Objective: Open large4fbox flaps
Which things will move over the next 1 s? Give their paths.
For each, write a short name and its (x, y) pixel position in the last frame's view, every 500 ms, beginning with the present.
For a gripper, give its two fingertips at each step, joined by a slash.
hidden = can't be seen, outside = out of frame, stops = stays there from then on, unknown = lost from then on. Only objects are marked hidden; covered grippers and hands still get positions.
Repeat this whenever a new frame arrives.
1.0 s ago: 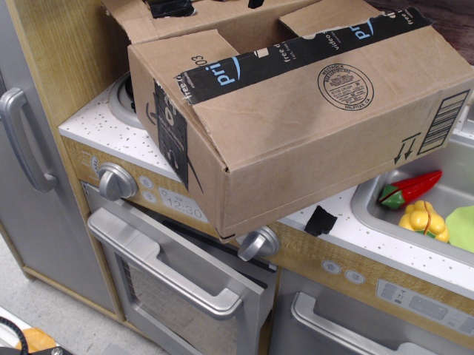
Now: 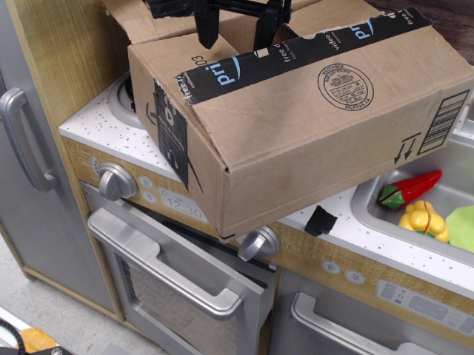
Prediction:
taped cardboard box flap: (320, 83) (330, 74) (347, 68)
black gripper: (208, 48)/(261, 55) (244, 44)/(306, 40) (283, 34)/(358, 26)

